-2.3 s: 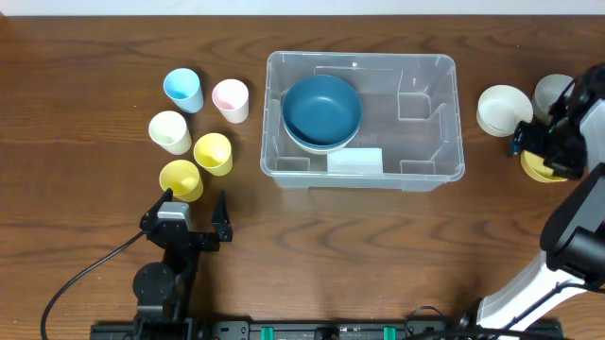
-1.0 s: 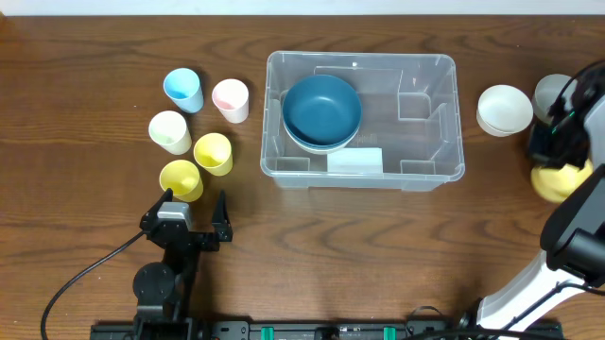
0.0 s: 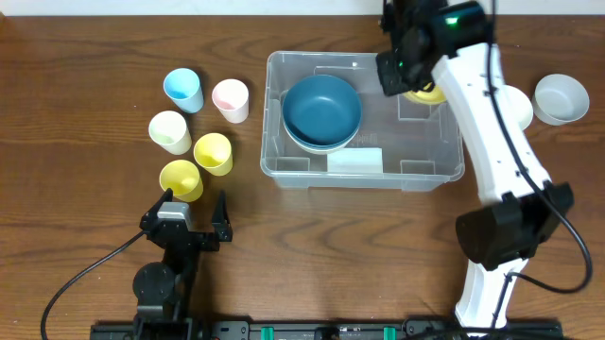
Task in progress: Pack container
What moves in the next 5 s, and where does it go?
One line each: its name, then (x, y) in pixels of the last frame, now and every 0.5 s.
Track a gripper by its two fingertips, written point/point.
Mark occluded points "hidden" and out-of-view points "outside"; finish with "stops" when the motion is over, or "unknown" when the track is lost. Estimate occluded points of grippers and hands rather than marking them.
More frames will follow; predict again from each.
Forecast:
yellow bowl: (428, 77) (415, 99) (399, 112) (394, 116) stops
small white bowl: (505, 110) (505, 110) (505, 110) (505, 110) (505, 110) (505, 110) (505, 110) (505, 110) (505, 114) (524, 104) (568, 68)
robot's right gripper: (398, 82)/(398, 82) (384, 108)/(385, 108) (375, 112)/(384, 111) (372, 114)/(397, 110) (452, 50)/(505, 59) (480, 94)/(526, 106) (498, 114)/(535, 142) (514, 114)/(543, 148) (511, 131)/(525, 148) (519, 145)/(519, 145) (593, 87)/(593, 87)

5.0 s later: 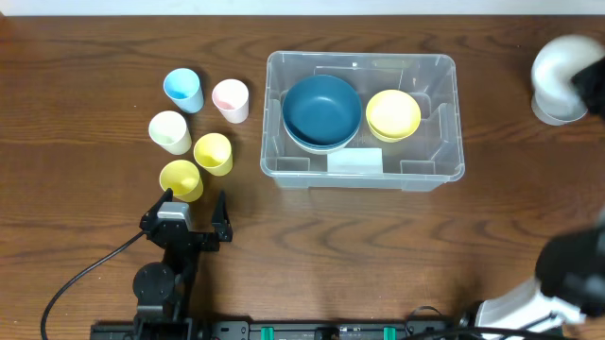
small white bowl: (568, 68) (461, 46) (404, 93) (396, 95) (394, 102) (394, 112) stops
robot's right gripper: (593, 87)/(593, 87) (468, 68)/(468, 68) (428, 106)/(428, 106) (420, 106)/(420, 107) (404, 98)/(431, 112) (417, 44)/(459, 62) (592, 61)/outside (539, 105)/(585, 119) (529, 102)/(576, 101) (512, 109)/(552, 105) (539, 109)/(539, 109)

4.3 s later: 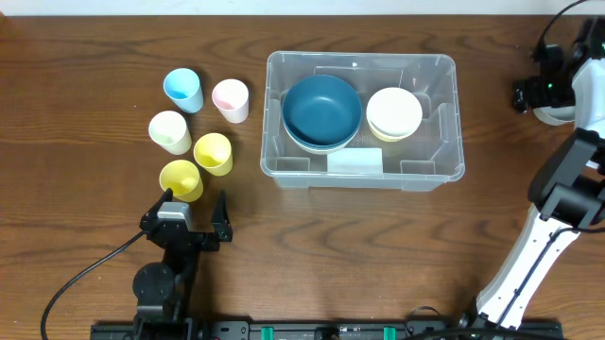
light grey bowl: (561, 100) (562, 106) (564, 111) (546, 37) (420, 59) (410, 91) (401, 102) (394, 111) stops
robot's right gripper: (514, 104)/(558, 100) (532, 107)/(543, 107) (541, 105)/(541, 105) outside (385, 67)/(385, 67) (381, 94)/(381, 94) (376, 103)/(381, 102) (362, 102)/(393, 99) (416, 59)/(475, 60) (495, 91)/(548, 113) (520, 110)/(568, 139)

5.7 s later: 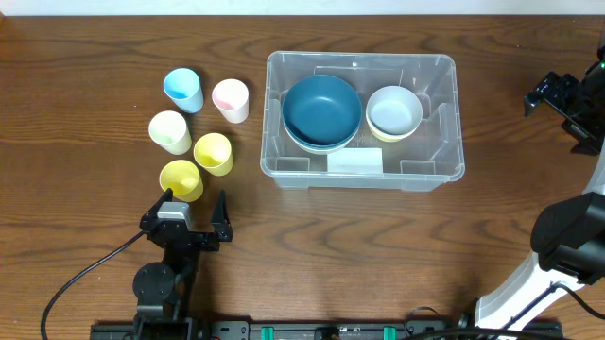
yellow cup: (181, 180) (181, 180) (181, 180) (181, 180) (181, 180) (181, 180) (181, 180) (179, 181) (175, 181) (195, 169) (244, 142)
robot's left gripper: (173, 191)/(222, 195) (179, 195)/(227, 201) (148, 176)/(200, 166) (125, 198)/(167, 171) (131, 201)/(169, 175) (138, 198)/(175, 172) (146, 201)/(180, 177) (161, 191)/(168, 186) (164, 189)/(164, 188) (148, 173)/(148, 173) (164, 144)/(165, 143)

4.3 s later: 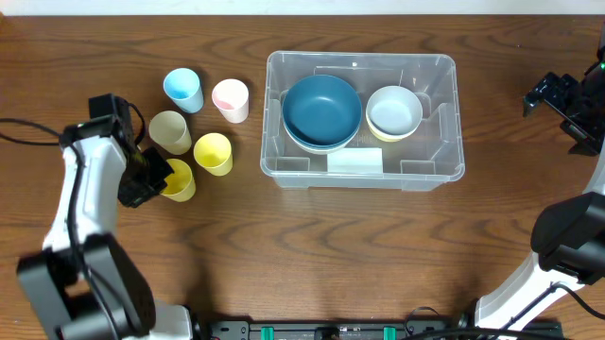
yellow cup: (175, 179) (225, 153) (274, 126) (302, 119) (308, 126) (300, 132) (295, 137) (293, 141) stops
robot's left gripper: (162, 187)/(163, 186) (138, 157)/(139, 156) (227, 124)/(228, 123) (289, 117)/(290, 117) (287, 129)/(288, 129) (281, 134)/(282, 134) (276, 139)/(277, 139) (274, 143)/(275, 143) (279, 135)/(280, 135) stops

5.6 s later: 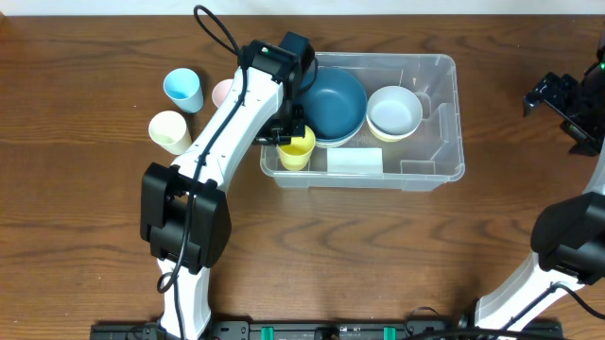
yellow cup: (296, 147) (299, 147) (303, 151) stops
yellow cup: hidden hidden hidden hidden (214, 154) (214, 154) (219, 146) (227, 133) (235, 120) (257, 122) (287, 131)
robot's left gripper: (281, 141)/(282, 141) (285, 142)/(286, 142) (283, 140)/(289, 140) (278, 134)/(294, 134) (190, 126)/(222, 117) (180, 157)/(208, 145) (188, 166)/(216, 154) (209, 167)/(210, 166) (225, 134)/(225, 134) (244, 125)/(245, 124) (283, 129)/(283, 129)

